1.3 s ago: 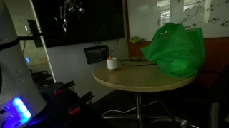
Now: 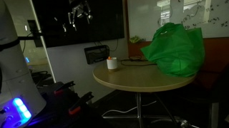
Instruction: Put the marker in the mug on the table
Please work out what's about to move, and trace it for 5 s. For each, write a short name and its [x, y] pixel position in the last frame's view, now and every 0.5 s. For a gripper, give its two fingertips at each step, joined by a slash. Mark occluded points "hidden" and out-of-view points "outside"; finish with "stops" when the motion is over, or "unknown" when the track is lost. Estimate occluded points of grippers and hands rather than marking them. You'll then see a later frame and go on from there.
gripper: [91, 25]/[79, 31] [105, 37]/[94, 41] [111, 42]/[100, 45] [110, 44]/[98, 46] [110, 49]/[99, 50] [112, 52]/[103, 53] [113, 55]/[106, 56] [113, 58]/[108, 59] [114, 59]/[109, 60] [113, 61]/[110, 61] [112, 62]/[111, 62]

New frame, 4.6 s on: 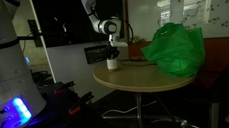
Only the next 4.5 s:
orange marker: [111, 63] [112, 63] [112, 58] [111, 54] [110, 58] [110, 63] [111, 68] [112, 76] stops
gripper: [113, 61]/[110, 62] [112, 62]/[111, 62] [113, 56]/[111, 57] [111, 50]/[109, 50] [108, 50]/[106, 50] [109, 60]/[107, 60] [111, 65]/[110, 65] [113, 68]/[110, 70] [114, 67]/[107, 72] [114, 62]/[106, 65]

